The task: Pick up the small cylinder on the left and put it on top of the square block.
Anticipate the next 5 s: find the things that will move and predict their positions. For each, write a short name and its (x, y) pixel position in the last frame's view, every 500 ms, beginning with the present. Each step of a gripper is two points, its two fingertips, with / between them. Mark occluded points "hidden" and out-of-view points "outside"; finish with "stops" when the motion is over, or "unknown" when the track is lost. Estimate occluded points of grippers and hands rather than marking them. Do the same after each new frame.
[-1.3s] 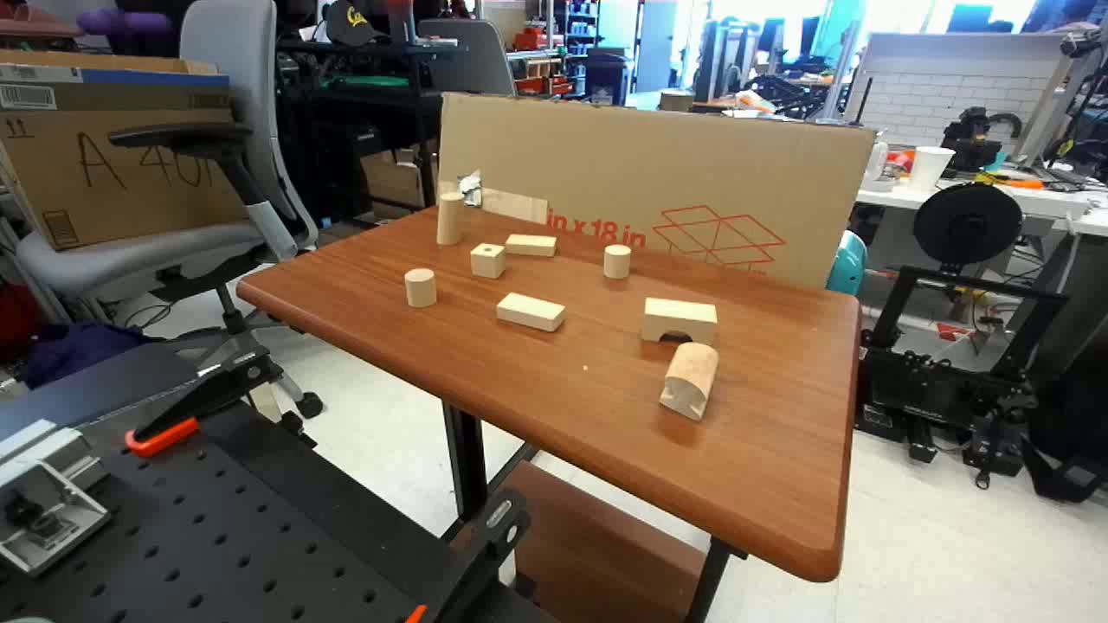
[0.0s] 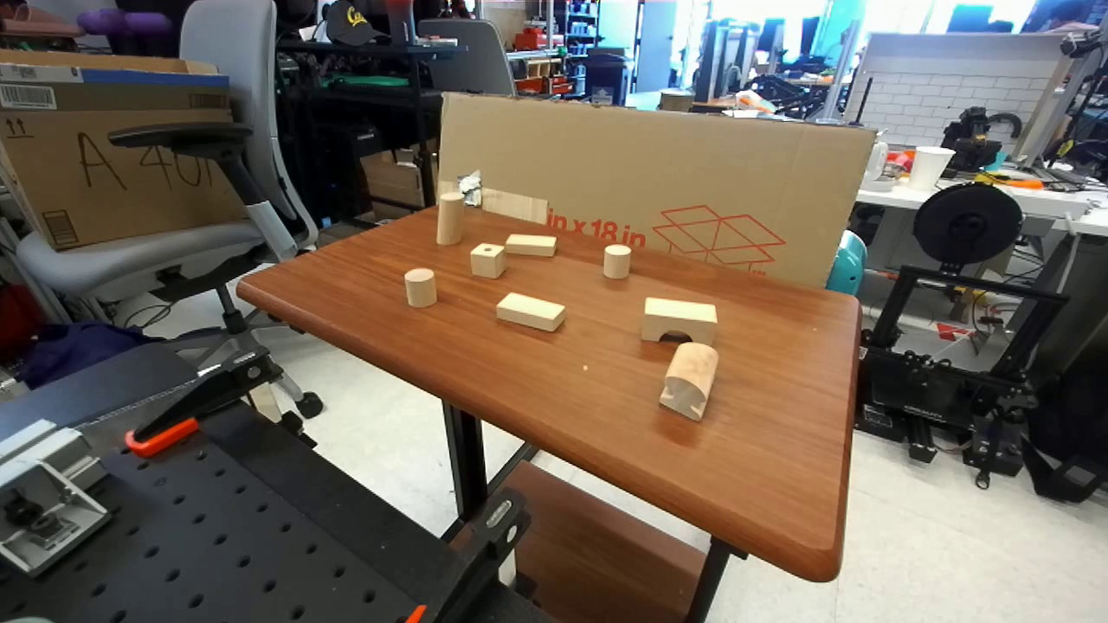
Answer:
small wooden cylinder: (421, 287) (421, 287) (421, 287) (421, 287) (421, 287) (421, 287) (421, 287) (421, 287) (419, 280) (437, 234) (464, 220)
gripper: outside (190, 110)/(152, 87) (298, 166)/(255, 143) (372, 203)/(328, 179) (422, 241)/(376, 214) (423, 277)/(378, 250) (429, 285)/(384, 260) (437, 293)/(409, 277) (435, 283)/(422, 274) (452, 238)/(441, 229) (483, 222)/(471, 214)

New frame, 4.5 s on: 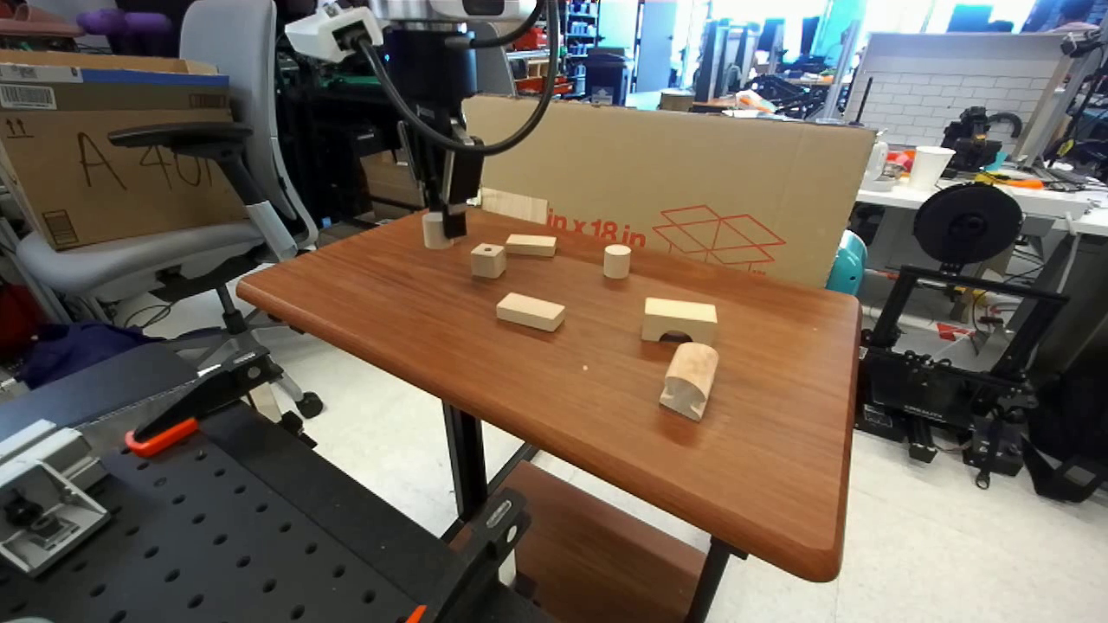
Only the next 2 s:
small wooden cylinder: (438, 230) (466, 219) (476, 223) (484, 229) (492, 234)
gripper: (455, 234)/(443, 226) (483, 223)/(472, 214) (498, 227)/(487, 218) (505, 235)/(495, 227) (505, 239)/(495, 231)

